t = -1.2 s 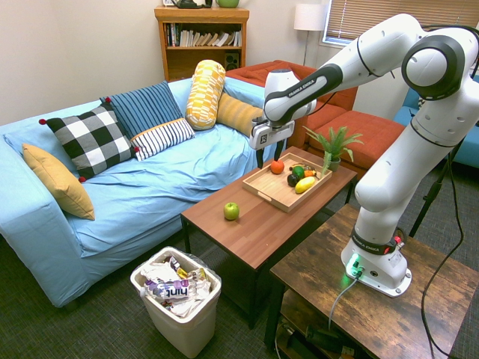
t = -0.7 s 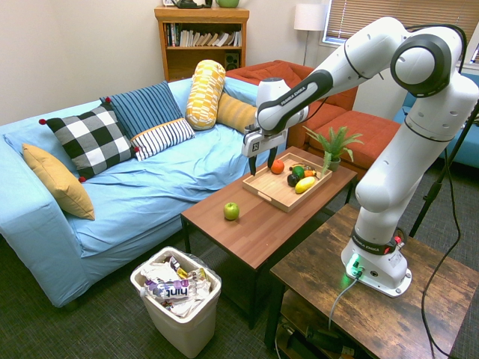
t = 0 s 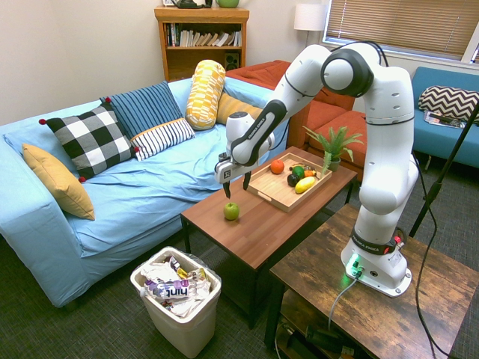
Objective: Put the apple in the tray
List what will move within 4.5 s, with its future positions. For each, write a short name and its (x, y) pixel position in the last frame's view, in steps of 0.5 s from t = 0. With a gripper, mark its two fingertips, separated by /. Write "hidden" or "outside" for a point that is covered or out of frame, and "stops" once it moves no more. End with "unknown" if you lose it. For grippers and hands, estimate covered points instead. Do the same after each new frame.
green apple: (231, 212) (231, 212) (231, 212) (231, 210) (232, 199) (255, 179) (271, 177) (274, 182) stops
robot gripper: (229, 198)/(245, 190) (226, 209)/(242, 200) (225, 216)/(241, 206) (224, 217)/(239, 209) (225, 205)/(240, 198) (247, 184)/(262, 178) (264, 181)/(278, 177) (266, 186)/(281, 184) stops

